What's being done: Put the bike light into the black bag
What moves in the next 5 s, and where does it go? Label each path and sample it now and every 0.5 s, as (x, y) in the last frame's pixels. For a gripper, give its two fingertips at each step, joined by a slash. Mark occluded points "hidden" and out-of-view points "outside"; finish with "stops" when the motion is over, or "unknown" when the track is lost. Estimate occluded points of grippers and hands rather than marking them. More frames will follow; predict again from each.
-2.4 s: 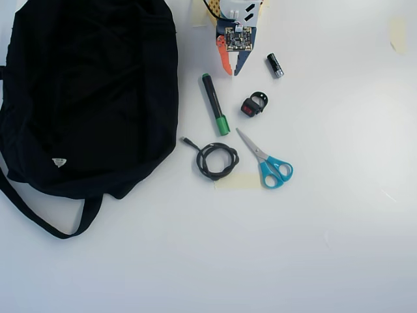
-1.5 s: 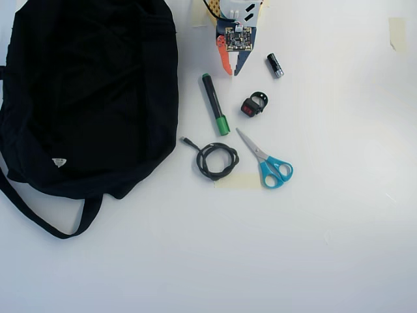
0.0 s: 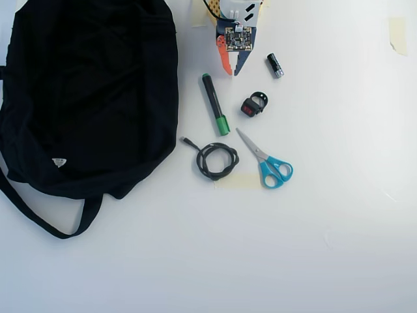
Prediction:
gripper: (236, 72)/(236, 72) (238, 72)/(237, 72) (260, 72)/(260, 72) (294, 127)/(294, 127) (267, 184)/(267, 184) (263, 185)/(263, 185) (273, 168)/(273, 168) (273, 102)/(273, 102) (264, 86)/(264, 86) (266, 94)/(261, 107) (269, 100)/(264, 115)

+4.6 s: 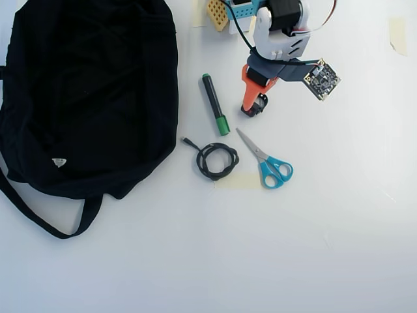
black and red bike light: (255, 104) (255, 104) (255, 104) hidden hidden hidden (275, 104) (281, 100) (290, 105) (232, 97) hidden
gripper: (267, 94)/(263, 109) (268, 101)/(264, 115) (265, 101)/(261, 115) (264, 105)/(260, 119) (264, 108)/(263, 111) (266, 111)/(265, 115) (275, 114)/(274, 117) (280, 109)/(279, 112) (284, 119)/(281, 121) (252, 109)/(248, 110) (107, 60)/(101, 56)

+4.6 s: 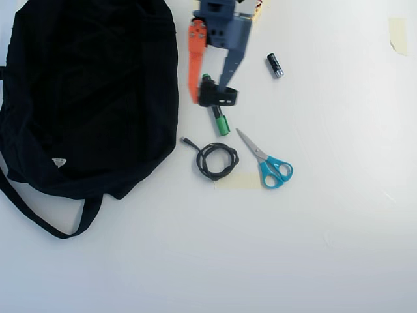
black and red bike light: (218, 95) hidden hidden (95, 62) stops
gripper: (220, 109)/(216, 109) (97, 46)/(91, 42) (79, 56)/(74, 53) (115, 82)/(94, 74) (225, 91)/(225, 91) (236, 79)/(236, 79) (234, 81)/(234, 81) (235, 72)/(235, 72) stops

